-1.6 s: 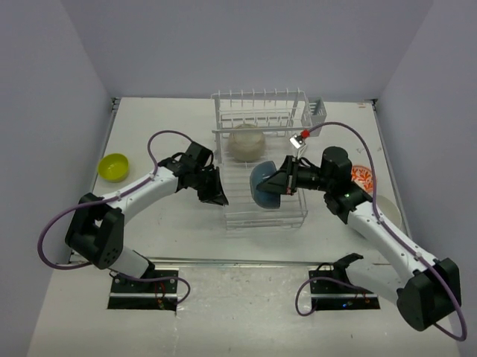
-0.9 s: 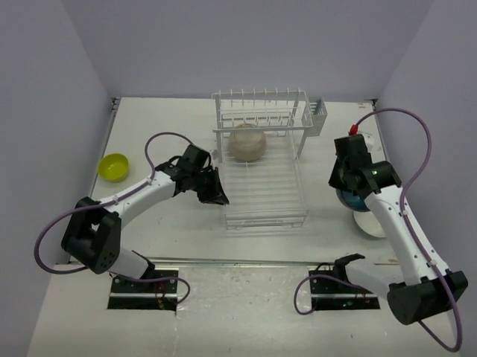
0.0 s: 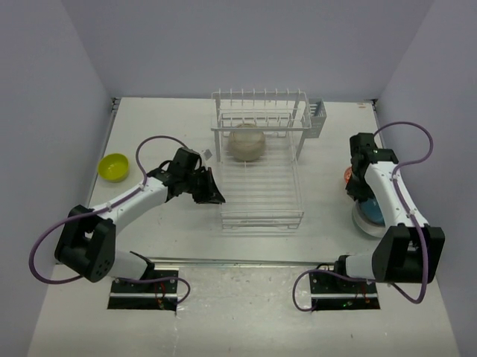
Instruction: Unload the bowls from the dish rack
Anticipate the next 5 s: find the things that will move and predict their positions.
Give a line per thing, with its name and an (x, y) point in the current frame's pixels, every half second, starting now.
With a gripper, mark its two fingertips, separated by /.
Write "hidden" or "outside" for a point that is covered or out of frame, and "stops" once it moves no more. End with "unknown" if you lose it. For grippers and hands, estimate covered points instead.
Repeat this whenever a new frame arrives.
blue bowl: (379, 204) (377, 206) (375, 208) (377, 212) (380, 216) (380, 216) (380, 216) (380, 216) (380, 216) hidden (380, 216)
robot's left gripper: (223, 201)/(223, 201) (223, 201)/(223, 201) (223, 201)/(223, 201) (223, 201)/(223, 201) (223, 201)/(223, 201) (223, 201)/(223, 201) (219, 201)/(223, 200) (204, 194)/(219, 191) (207, 182)/(209, 182) (196, 172)/(196, 172) (194, 182)/(194, 182)
robot's right gripper: (358, 200)/(360, 201) (357, 205)/(359, 206) (353, 205)/(356, 206) (351, 207)/(356, 209) (351, 210)/(363, 213) (350, 194)/(372, 204) (302, 161)/(321, 164) (275, 167)/(294, 167) (265, 174)/(280, 170) (260, 165)/(260, 165) (263, 158)/(263, 158)

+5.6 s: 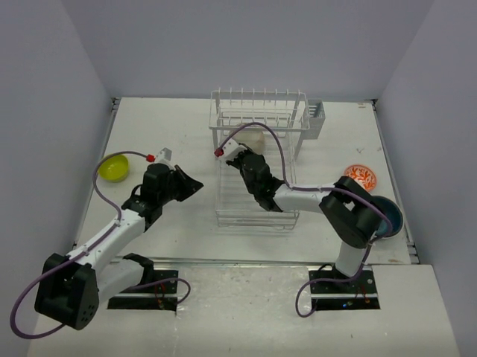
beige bowl: (246, 142) (246, 142) (246, 142) (246, 142) (247, 144) (248, 146) (248, 152) (244, 165) (239, 182) (240, 203) (241, 205)
robot's right gripper: (244, 144)/(244, 144) (245, 142)/(245, 142) (245, 136)/(245, 136) (243, 134)/(243, 134) (243, 138)/(243, 137) (246, 141)/(246, 141) (247, 149)/(247, 149) (237, 163)/(237, 163) (236, 182)/(236, 182) (231, 203)/(232, 202) (230, 201)/(250, 193)

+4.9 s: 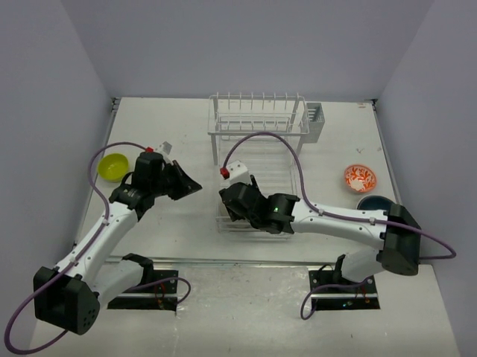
robot's left gripper: (200, 186)/(200, 186) (210, 180)/(210, 180) (231, 198)/(231, 198) (227, 201)/(227, 201) (221, 196)/(224, 195) (215, 196)/(218, 196) (216, 201)/(217, 200) stops
robot's right gripper: (232, 204)/(246, 196) (254, 199)/(276, 195) (259, 202)/(274, 203) (257, 203)/(274, 207) (256, 208)/(274, 213) (257, 206)/(274, 212) (257, 205)/(273, 212) (255, 207)/(270, 214) (252, 204)/(268, 210) (250, 204)/(265, 211) (247, 203)/(261, 210)

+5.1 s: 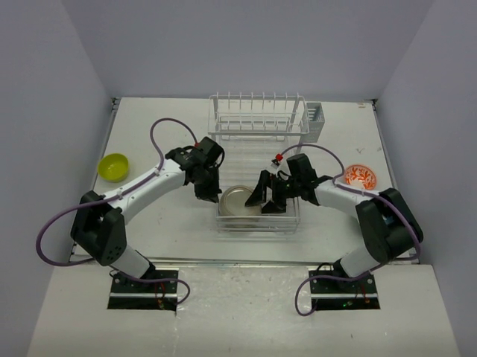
beige bowl: (241, 205) (240, 204) (239, 202) (239, 201) (239, 200) (240, 200) (241, 199) (244, 197) (246, 194) (249, 188) (258, 181)
robot's right gripper: (246, 204)/(260, 211) (247, 203)/(258, 210) (247, 202)/(255, 210) (245, 196)/(249, 203) (243, 195)/(243, 201) (243, 194)/(243, 200) (243, 194)/(242, 199) (242, 195)/(242, 196) (241, 194)/(241, 195) (240, 187)/(240, 187) (247, 187)/(248, 187)

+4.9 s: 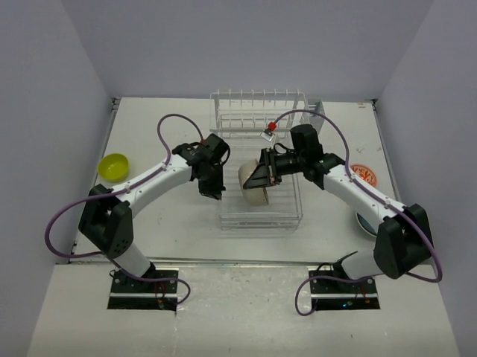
beige bowl: (253, 183) (275, 178) (306, 179) (326, 188) (333, 198) (333, 202) stops
robot's left gripper: (220, 198)/(221, 198) (220, 198)/(220, 198) (216, 194)/(216, 194) (211, 190)/(211, 190) (211, 190)/(211, 190) (211, 191)/(211, 191) (208, 192)/(212, 191) (203, 193)/(212, 191) (196, 189)/(211, 186) (190, 180)/(206, 178) (172, 183)/(197, 183)
robot's right gripper: (244, 186)/(245, 186) (258, 179)/(259, 179) (288, 181)/(289, 181) (304, 186)/(305, 187) (312, 202)/(313, 202) (311, 205)/(313, 205) (312, 207)/(314, 207) (310, 206)/(317, 206) (308, 202)/(319, 203) (302, 184)/(325, 187) (286, 193)/(312, 189)

